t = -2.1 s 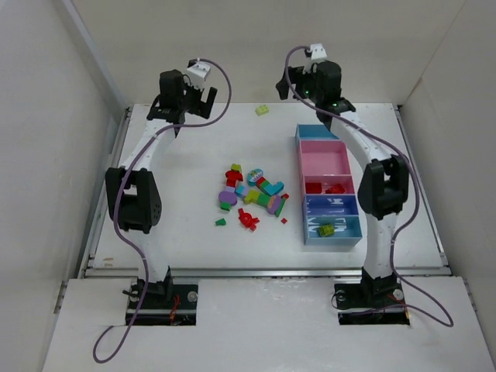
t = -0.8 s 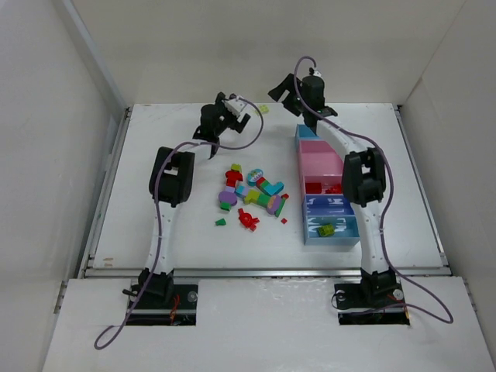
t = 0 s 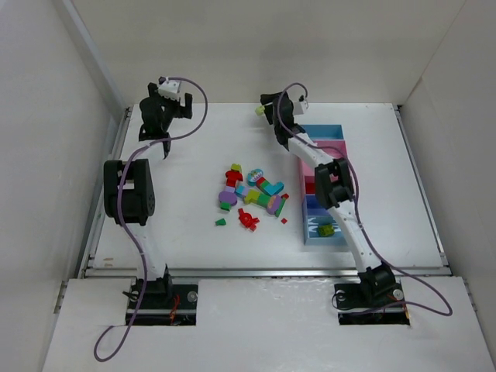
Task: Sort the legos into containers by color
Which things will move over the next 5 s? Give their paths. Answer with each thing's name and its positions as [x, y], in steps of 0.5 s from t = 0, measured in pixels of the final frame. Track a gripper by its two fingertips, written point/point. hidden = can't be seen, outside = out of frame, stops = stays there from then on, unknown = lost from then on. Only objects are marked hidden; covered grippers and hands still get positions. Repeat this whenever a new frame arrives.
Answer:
blue and pink compartment tray: [328, 185] [328, 185] [328, 185] [328, 185] [328, 185] [328, 182] [328, 176] [327, 167] [318, 154] [312, 145] [312, 145]
robot's left gripper: [168, 91]/[191, 97] [158, 92]/[181, 97] [161, 92]/[183, 97] [163, 95]/[185, 102] [168, 97]/[189, 105] [170, 101]/[191, 109] [170, 101]/[190, 110] [169, 101]/[189, 109] [165, 103]/[186, 111] stops
robot's right gripper: [262, 96]/[267, 107] [266, 101]/[268, 112] [256, 93]/[261, 102] [266, 67]/[279, 73] [290, 113]/[309, 113] [299, 153]/[307, 153] [300, 163]/[302, 163] [299, 147]/[299, 147] [288, 128]/[289, 127] [282, 121]/[286, 119] [285, 138]/[292, 136]

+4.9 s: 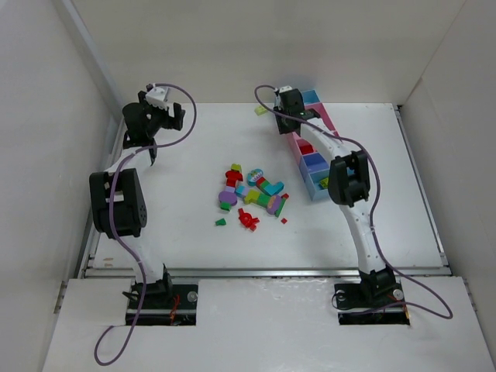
blue and pink compartment tray: [312, 145] [312, 146] [309, 145] [306, 145] [305, 144] [280, 138] [278, 147] [302, 146] stops
pale lime lego brick: [262, 110] [262, 110] [262, 110] [261, 110] [259, 111] [217, 120] stops
robot's left gripper: [162, 102]/[183, 110] [161, 103]/[183, 110] [157, 103]/[179, 110] [157, 103]/[179, 110] [157, 103]/[179, 110] [157, 103]/[179, 110] [154, 107]/[175, 117] [167, 106]/[184, 119] [205, 106]/[219, 121] [204, 106]/[217, 120] [203, 114]/[216, 127]
robot's right gripper: [282, 129]/[289, 127] [288, 137]/[290, 136] [284, 130]/[285, 130] [279, 127]/[279, 127] [276, 129]/[276, 129] [248, 141]/[248, 141] [239, 152]/[239, 152] [272, 135]/[272, 135] [274, 134]/[274, 134] [268, 132]/[280, 128] [285, 136]/[298, 130]

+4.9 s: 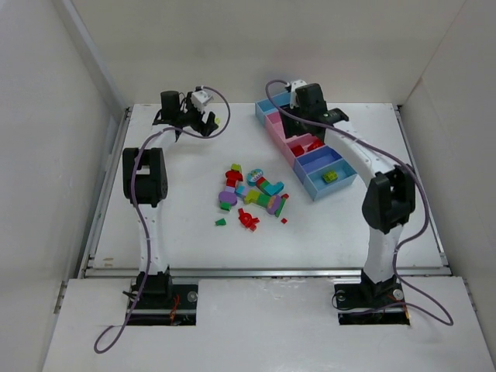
blue and pink compartment tray: [305, 146] [305, 146] [302, 145] [294, 143] [278, 141] [259, 137] [259, 134] [266, 136] [275, 138] [297, 148] [309, 155]
pale lime lego brick: [214, 121] [214, 121] [214, 121] [214, 121] [214, 121] [182, 135] [173, 139] hidden hidden hidden hidden
robot's left gripper: [205, 112]/[218, 125] [192, 104]/[206, 118] [190, 106]/[204, 118] [176, 109]/[191, 120] [174, 112]/[189, 123] [174, 111]/[188, 122] [160, 113]/[177, 127] [167, 131]/[184, 142] [167, 135]/[178, 143] [172, 138]/[179, 143] [174, 141]/[181, 146]
robot's right gripper: [285, 132]/[300, 127] [284, 156]/[290, 153] [290, 152]/[291, 152] [277, 149]/[279, 147] [266, 153]/[268, 150] [253, 149]/[253, 148] [257, 146]/[258, 145] [261, 148]/[261, 147] [266, 149]/[267, 148] [288, 156]/[288, 156] [288, 162]/[288, 162]

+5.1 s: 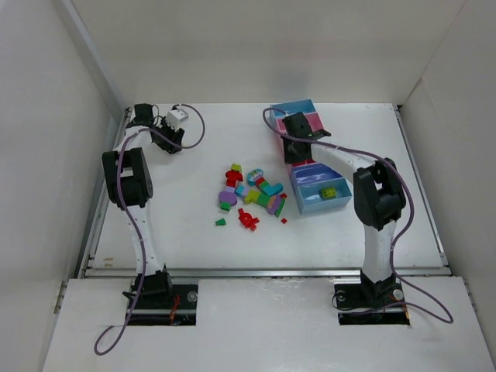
blue and pink compartment tray: [311, 157] [311, 160] [316, 167] [312, 167] [312, 168] [312, 168] [312, 168] [312, 169] [312, 171] stops
pale lime lego brick: hidden hidden [196, 156] [203, 155] [210, 149] [216, 144] [224, 145] [238, 150] [249, 158] [264, 166] [291, 188]
robot's left gripper: [175, 143]/[182, 148] [185, 151]/[190, 158] [191, 153]/[196, 160] [199, 151]/[204, 158] [205, 150]/[209, 157] [210, 138]/[214, 146] [224, 137]/[227, 146] [236, 144]/[238, 153] [250, 155]/[250, 164] [258, 159]/[258, 168] [296, 185]/[293, 195]
robot's right gripper: [288, 162]/[288, 162] [286, 161]/[286, 161] [292, 168]/[292, 168] [289, 171]/[289, 171] [280, 176]/[291, 175] [302, 157]/[313, 158] [330, 162]/[337, 163] [335, 166]/[336, 166] [335, 169]/[335, 169] [337, 177]/[340, 178] [345, 160]/[356, 162]

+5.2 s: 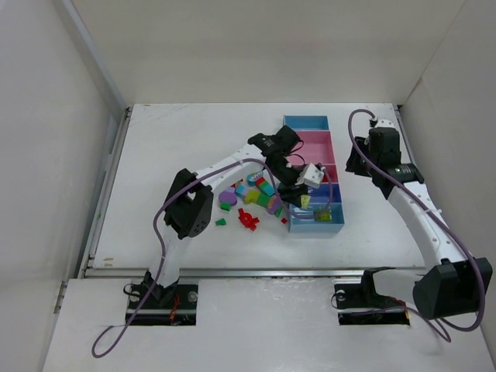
pale lime lego brick: [305, 201] [311, 213] [311, 220] stops
robot's left gripper: [307, 196]/[302, 206] [316, 199]/[309, 214] [300, 179]/[295, 198] [207, 157]/[213, 167] [204, 170]/[212, 181] [205, 171]/[208, 192] [160, 129]/[182, 150] [157, 165]/[185, 173] [161, 166]/[189, 175] [161, 168]/[189, 177] [163, 171]/[191, 180]
robot's right gripper: [348, 162]/[360, 164] [352, 167]/[363, 168] [344, 165]/[368, 165] [268, 158]/[284, 143] [258, 183]/[268, 170] [264, 174]/[280, 155] [271, 135]/[291, 122] [247, 212]/[256, 197] [245, 222]/[250, 212] [242, 226]/[249, 212] [238, 234]/[245, 219]

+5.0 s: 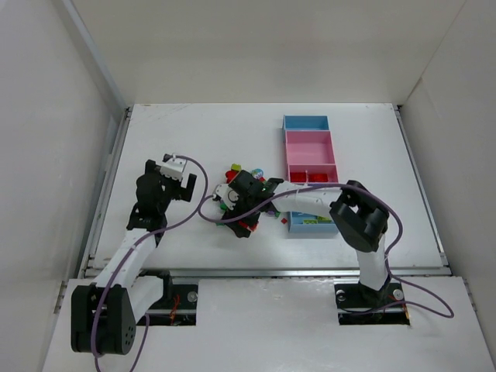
robot's right gripper: [238, 236]/[245, 219] [240, 226]/[246, 217] [263, 176]/[272, 171] [299, 169]/[310, 168] [290, 172]/[313, 167] [241, 209]/[252, 197] [237, 210]/[246, 203] [240, 212]/[247, 206] [239, 211]/[242, 208] [242, 211]/[244, 209] [281, 172]/[283, 171]

